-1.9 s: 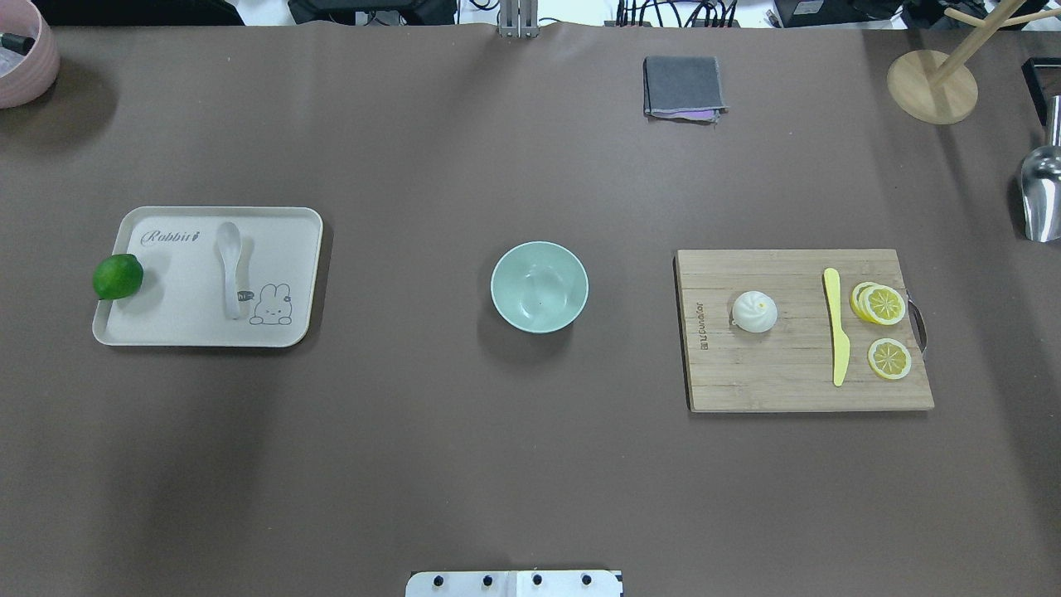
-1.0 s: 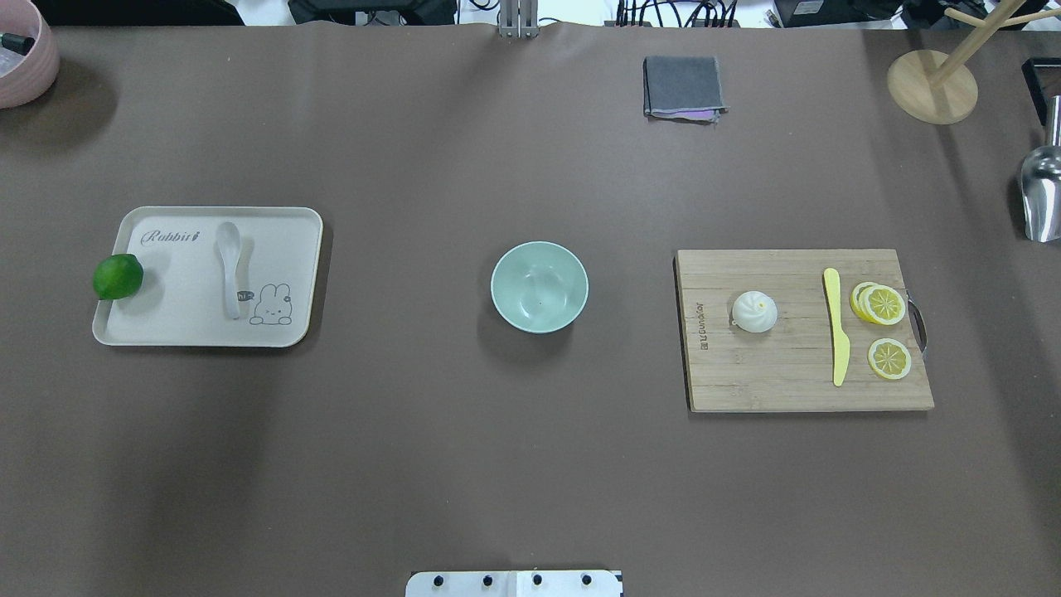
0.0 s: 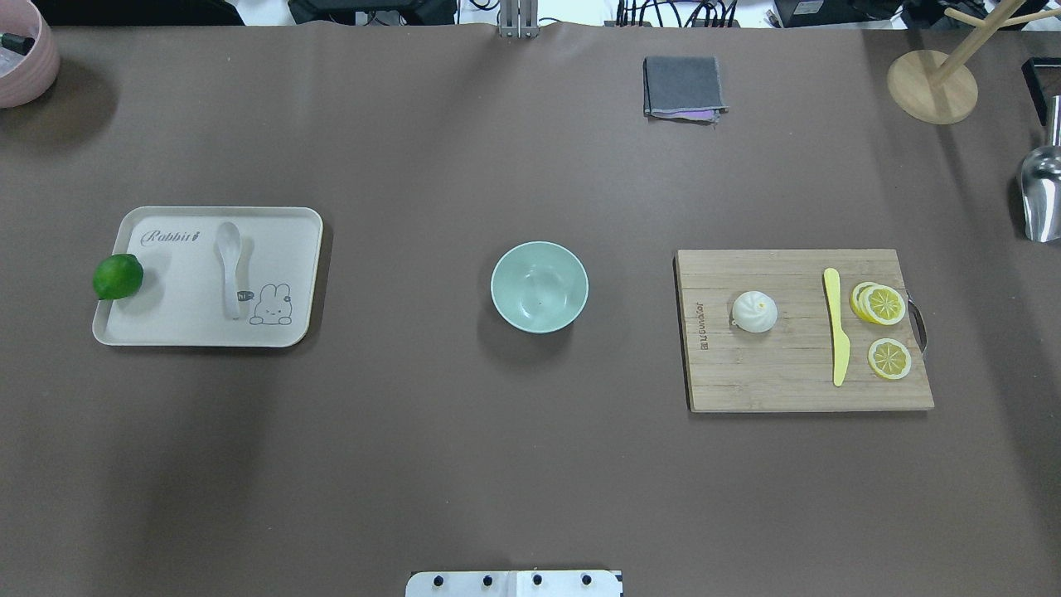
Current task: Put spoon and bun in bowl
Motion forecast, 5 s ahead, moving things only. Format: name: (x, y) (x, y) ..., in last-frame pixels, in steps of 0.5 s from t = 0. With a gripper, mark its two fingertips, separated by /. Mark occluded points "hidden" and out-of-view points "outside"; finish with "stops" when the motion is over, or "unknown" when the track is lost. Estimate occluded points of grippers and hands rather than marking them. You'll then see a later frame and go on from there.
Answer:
robot's left gripper: outside outside outside outside outside outside outside/(6, 153) (15, 153)/(87, 154) (117, 193)/(185, 185) (191, 242)/(252, 231) (207, 267)/(261, 259)
robot's right gripper: outside outside outside outside outside outside outside outside outside outside (1020, 179)/outside

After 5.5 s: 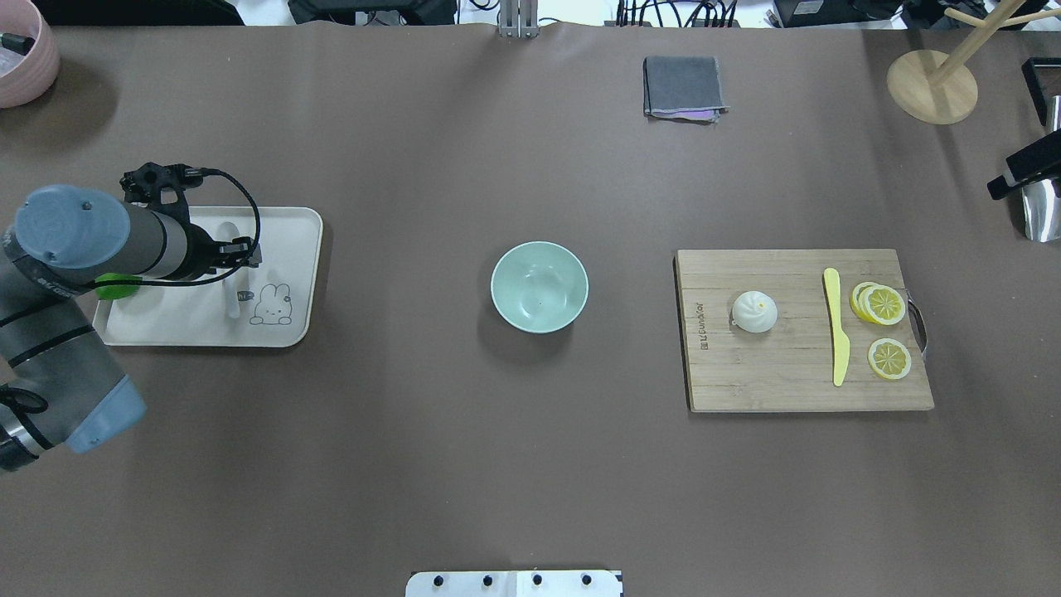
white ceramic spoon: (229, 265) (229, 265) (230, 265) (236, 262) (284, 233) (332, 204) (374, 198) (398, 206) (400, 207) (416, 213) (471, 277)
white steamed bun: (754, 312) (754, 312) (754, 312) (754, 312) (754, 312) (754, 312) (754, 312) (754, 312) (753, 312) (741, 285) (708, 253)
robot's left gripper: (217, 267)/(257, 262) (215, 269)/(250, 264) (217, 272)/(250, 267) (233, 272)/(245, 270) (249, 252)/(260, 250) (330, 204)/(342, 201) (383, 211)/(395, 207) (398, 218)/(410, 214) (400, 218)/(412, 214) (415, 221)/(427, 217) (466, 285)/(479, 283)
robot's right gripper: (1002, 177)/(1059, 179) (997, 180)/(1056, 182) (995, 182)/(1054, 185) (994, 185)/(1053, 187) (971, 173)/(1031, 178) (828, 179)/(891, 186) (740, 238)/(801, 241) (723, 268)/(782, 271) (724, 281)/(762, 282) (732, 255)/(746, 256) (701, 213)/(710, 214)

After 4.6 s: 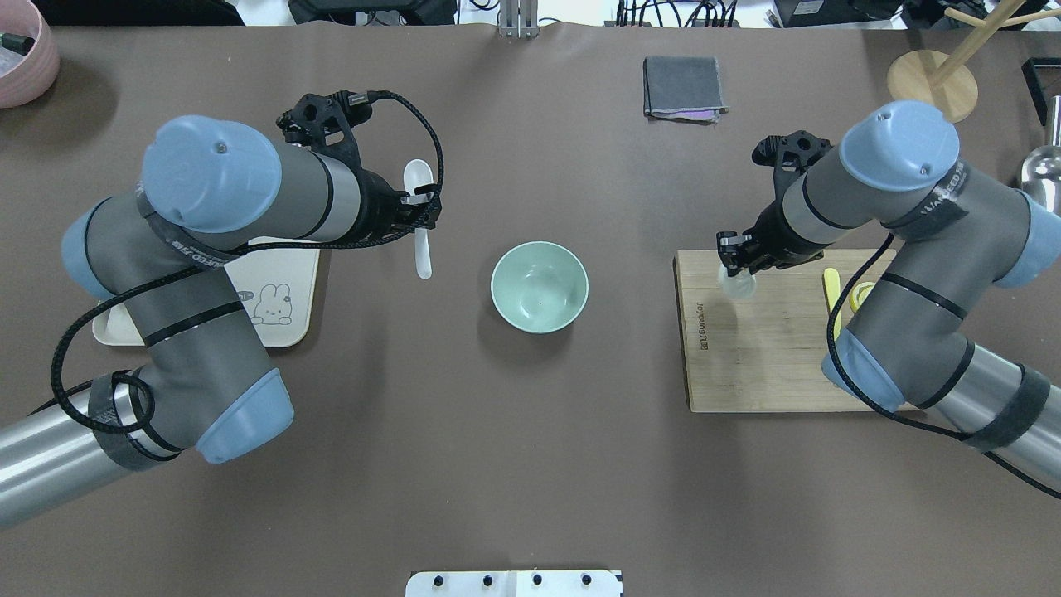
white ceramic spoon: (419, 214) (480, 284) (508, 286) (537, 288) (537, 291) (537, 309) stops
white steamed bun: (738, 279) (703, 250) (687, 251) (672, 252) (649, 251) (630, 246) (592, 252) (548, 270) (539, 271) stops
robot's left gripper: (422, 227)/(434, 224) (479, 297)/(491, 295) (512, 302)/(525, 301) (536, 297)/(548, 296) (532, 294)/(545, 293) (516, 289)/(557, 287) (438, 245)/(503, 251) (305, 185)/(372, 199) (245, 168)/(313, 185) (185, 141)/(254, 160) outside/(33, 151)
robot's right gripper: (726, 243)/(738, 244) (698, 209)/(705, 210) (675, 205)/(682, 207) (667, 210)/(674, 211) (643, 207)/(650, 208) (628, 200)/(635, 201) (587, 202)/(595, 203) (538, 221)/(545, 222) (515, 224)/(536, 227) (535, 175)/(596, 185) (751, 150)/(814, 144)

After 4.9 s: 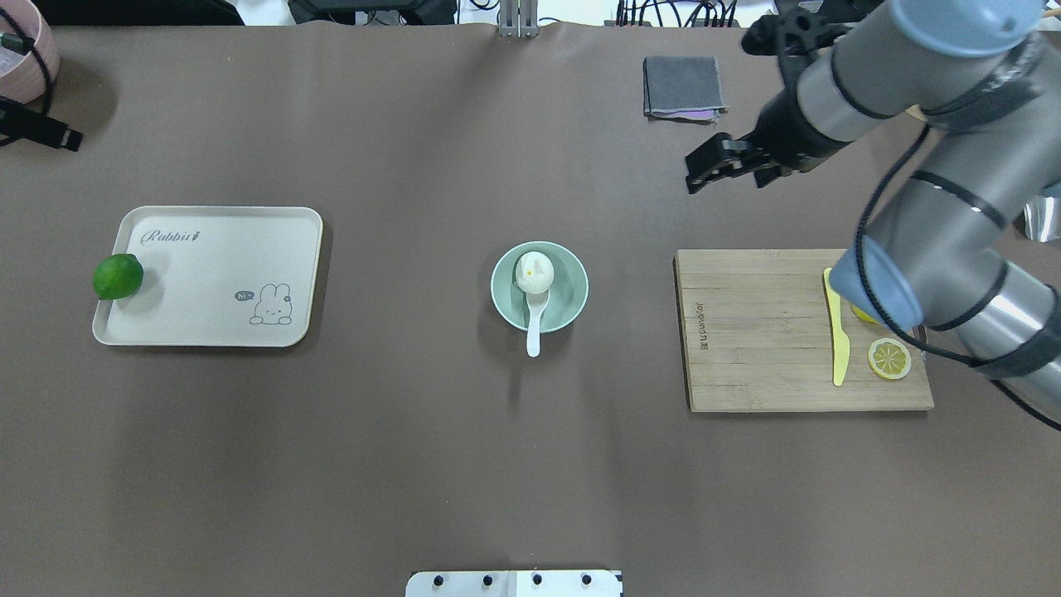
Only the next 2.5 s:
robot's left gripper: (8, 118)/(75, 145) outside outside outside outside outside
robot's right gripper: (699, 151)/(763, 150) (941, 168)/(998, 148) outside outside outside outside

